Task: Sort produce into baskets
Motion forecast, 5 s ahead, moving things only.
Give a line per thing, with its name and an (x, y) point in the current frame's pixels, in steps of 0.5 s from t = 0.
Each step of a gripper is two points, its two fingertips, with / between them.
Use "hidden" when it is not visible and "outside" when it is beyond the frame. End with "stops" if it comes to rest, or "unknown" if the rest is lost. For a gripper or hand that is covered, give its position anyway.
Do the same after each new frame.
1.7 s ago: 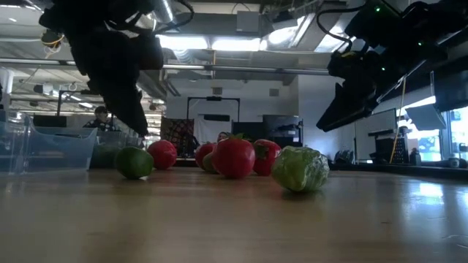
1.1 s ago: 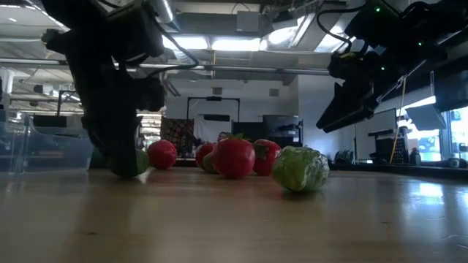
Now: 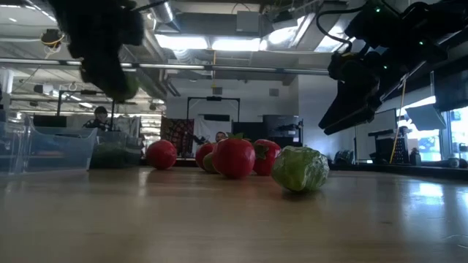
green lime: (122, 85) (81, 113) (59, 129) (55, 141) (51, 155) stops
robot's left gripper: (123, 101)/(124, 92) (61, 122)/(68, 119) (51, 141)/(60, 142) (50, 141)/(59, 143) (66, 128)/(74, 127) (152, 75)/(159, 67) (160, 75)/(172, 70) (160, 85)/(174, 82) (153, 89)/(174, 86) (154, 90)/(176, 85) (161, 119)/(183, 117)

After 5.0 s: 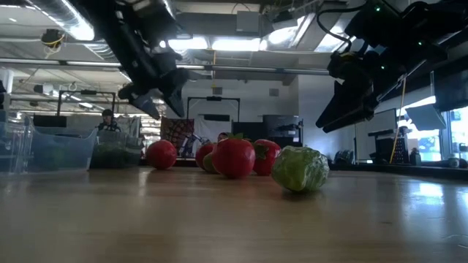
red tomato: (162, 155) (162, 155) (162, 155) (162, 154) (167, 130) (158, 83) (108, 39) (22, 13) hidden hidden hidden
robot's left gripper: (161, 119)/(183, 117) (159, 136)/(182, 136) (156, 153)/(178, 156) (157, 157)/(176, 160) (165, 138)/(180, 139) (160, 89)/(171, 81) (118, 55)/(116, 23) (23, 36)/outside outside outside outside

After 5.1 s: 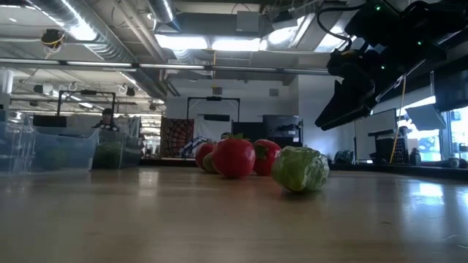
bumpy green cucumber: (300, 169) (300, 169) (300, 169) (300, 169) (300, 169) (300, 169) (300, 169) (300, 169) (298, 169) (290, 167) (283, 167)
robot's left gripper: outside outside outside outside (44, 49)/outside (117, 42)/outside (131, 47)/(121, 3) stops
robot's right gripper: (318, 124)/(322, 128) (318, 122)/(322, 129) (318, 122)/(322, 129) (318, 122)/(322, 129) (318, 122)/(322, 129) (319, 123)/(323, 130) (321, 114)/(319, 125) (318, 99)/(304, 114) (302, 135)/(287, 145) (294, 158)/(285, 162) (273, 131)/(275, 134)

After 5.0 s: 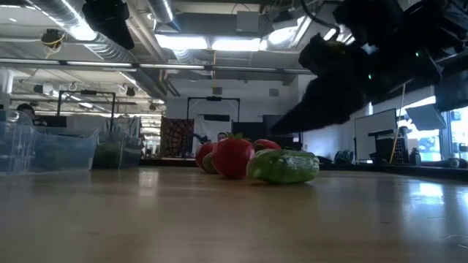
bumpy green cucumber: (283, 167) (283, 167) (282, 166) (275, 166) (268, 165) (264, 164) (257, 126) (250, 79) (241, 53) (238, 39) (238, 39)
robot's left gripper: (132, 47)/(118, 4) (132, 47)/(118, 4) (133, 47)/(117, 4) (133, 47)/(117, 5) (136, 46)/(120, 7) (146, 38)/outside (172, 50)/(169, 28) (197, 53)/(195, 48) (227, 34)/(232, 17) (242, 43)/(254, 26) (245, 43)/(251, 34)
robot's right gripper: (273, 131)/(275, 134) (269, 119)/(270, 122) (292, 149)/(287, 143) (301, 161)/(291, 155) (296, 177)/(291, 172) (293, 174)/(290, 172) (283, 142)/(280, 140) (273, 96)/(273, 97) (259, 68)/(260, 71) (255, 56)/(257, 61) (256, 55)/(256, 61)

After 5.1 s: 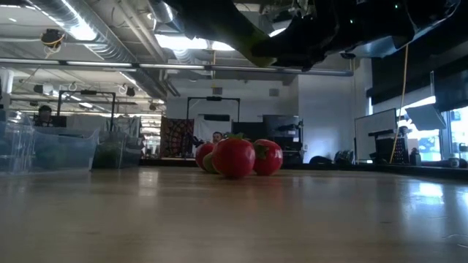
bumpy green cucumber: (238, 39) (233, 32) (187, 50) (150, 74) (138, 88) (125, 114) (125, 120) (120, 131) (117, 138) stops
robot's left gripper: (245, 42)/(251, 34) (234, 35)/(241, 26) (188, 52)/(196, 51) (149, 74)/(160, 78) (138, 92)/(151, 97) (122, 114)/(133, 122) (122, 121)/(134, 128) (117, 120)/(133, 130) (118, 120)/(134, 133) (135, 118)/(151, 128) (176, 114)/(192, 113)
robot's right gripper: (255, 54)/(256, 60) (266, 54)/(267, 63) (280, 84)/(280, 92) stops

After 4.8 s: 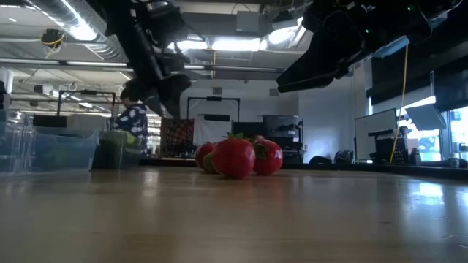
red tomato: (210, 157) (210, 157) (209, 157) (206, 157) (207, 152) (212, 124) (210, 91) (180, 40) (113, 0) (0, 6) hidden
robot's left gripper: (163, 116)/(179, 119) (190, 115)/(208, 111) (203, 136)/(222, 133) (200, 152)/(220, 151) (204, 152)/(218, 152) (210, 134)/(225, 131) (210, 87)/(222, 77) (187, 46)/(192, 24) (132, 0)/outside outside outside
robot's right gripper: (280, 83)/(280, 91) (280, 83)/(280, 91) (280, 84)/(280, 92) (280, 84)/(280, 92) (281, 85)/(281, 93) (282, 87)/(282, 94) (282, 87)/(282, 94) (282, 87)/(282, 94) (282, 87)/(282, 95) (282, 87)/(282, 94) (285, 91)/(283, 97)

